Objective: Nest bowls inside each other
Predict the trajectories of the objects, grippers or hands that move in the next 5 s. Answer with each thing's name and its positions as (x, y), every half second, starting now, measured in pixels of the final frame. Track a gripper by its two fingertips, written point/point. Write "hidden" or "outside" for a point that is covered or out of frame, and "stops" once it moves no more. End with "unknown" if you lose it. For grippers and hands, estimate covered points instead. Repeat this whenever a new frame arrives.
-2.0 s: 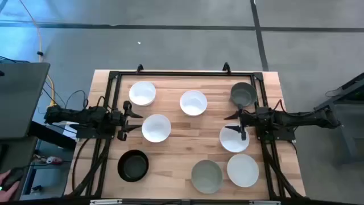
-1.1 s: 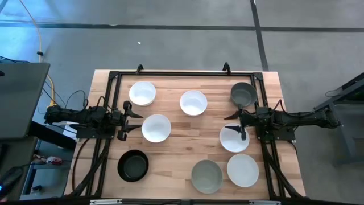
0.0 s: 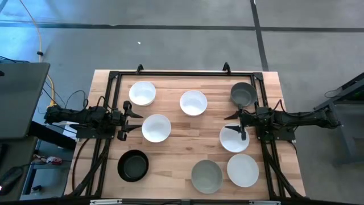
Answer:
robot's left gripper: (143, 118)/(142, 126) (143, 118)/(142, 126) (143, 118)/(142, 125) (143, 118)/(141, 124) (143, 116)/(141, 123) (143, 117)/(142, 124) (139, 114)/(138, 122) (143, 108)/(143, 116) (142, 105)/(144, 112) (142, 105)/(144, 112) (143, 108)/(144, 116)
robot's right gripper: (224, 127)/(224, 120) (224, 127)/(224, 120) (224, 126)/(223, 119) (224, 123)/(224, 117) (225, 123)/(224, 116) (224, 122)/(224, 115) (226, 115)/(226, 109) (248, 87)/(254, 84) (250, 87)/(256, 85) (245, 90)/(251, 87) (238, 85)/(243, 82)

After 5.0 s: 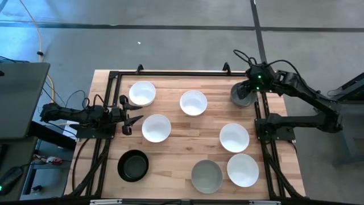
robot's right gripper: (238, 85)/(243, 82) (254, 85)/(261, 83) (251, 86)/(257, 82) (249, 88)/(256, 86) (251, 98)/(258, 97) (253, 99)/(260, 98) (252, 97)/(258, 97) (254, 97)/(256, 97) (254, 96)/(254, 96) (251, 95)/(251, 95) (248, 90)/(248, 90)

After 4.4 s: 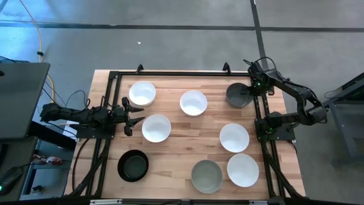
robot's right gripper: (252, 95)/(252, 95) (249, 93)/(249, 93) (247, 85)/(247, 85) (247, 88)/(247, 88) (244, 87)/(244, 87) (245, 86)/(245, 86) (256, 90)/(256, 90) (254, 94)/(256, 94) stops

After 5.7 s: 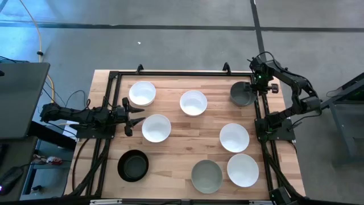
dark gray bowl: (243, 94) (243, 94) (242, 94) (242, 95) (241, 94) (239, 92) (237, 89) (231, 84) (224, 79) (207, 83) (196, 89)
robot's right gripper: (256, 96)/(258, 96) (255, 97)/(258, 98) (254, 98)/(256, 98) (255, 98)/(256, 98) (253, 95)/(253, 95) (252, 94)/(252, 94) (251, 91)/(251, 91) (247, 90)/(247, 90) (236, 82)/(236, 82) (218, 84)/(218, 84) (208, 88)/(208, 88)

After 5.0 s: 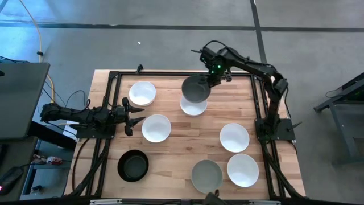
dark gray bowl: (196, 89) (195, 96) (194, 99) (193, 101) (192, 103) (191, 110) stops
white bowl: (193, 103) (193, 103) (193, 103) (193, 104) (192, 105) (191, 112) stops
robot's left gripper: (145, 110)/(146, 117) (145, 110)/(146, 117) (145, 110)/(146, 117) (145, 111)/(146, 118) (145, 111)/(146, 118) (145, 111)/(146, 118) (145, 111)/(146, 118) (146, 111)/(147, 118) (140, 97)/(144, 103) (125, 82)/(131, 84) (129, 75)/(135, 77)
robot's right gripper: (209, 87)/(209, 87) (208, 93)/(208, 93) (206, 95)/(206, 95) (205, 97)/(205, 97) (203, 98)/(203, 98) (203, 105)/(203, 105) (203, 106)/(205, 105) (205, 104)/(208, 102) (206, 91)/(207, 87) (207, 76)/(208, 72) (209, 78)/(210, 73)

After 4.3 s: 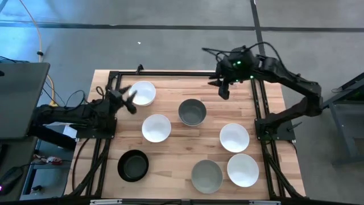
white bowl: (142, 93) (142, 93) (142, 93) (142, 93) (142, 93) (142, 93) (142, 93) (142, 93) (144, 92) (147, 91) (150, 89)
robot's left gripper: (131, 85)/(136, 89) (128, 79)/(133, 80) (134, 75)/(140, 78) (131, 78)/(136, 82) (132, 80)/(136, 85) (133, 82)/(137, 86) (133, 83)/(137, 87) (132, 85)/(135, 87) (135, 87)/(135, 88) (136, 88)/(136, 88) (141, 79)/(141, 79)
robot's right gripper: (208, 82)/(208, 78) (208, 75)/(208, 70) (211, 87)/(211, 83) (210, 88)/(210, 83) (209, 90)/(208, 85) (211, 95)/(208, 91) stops

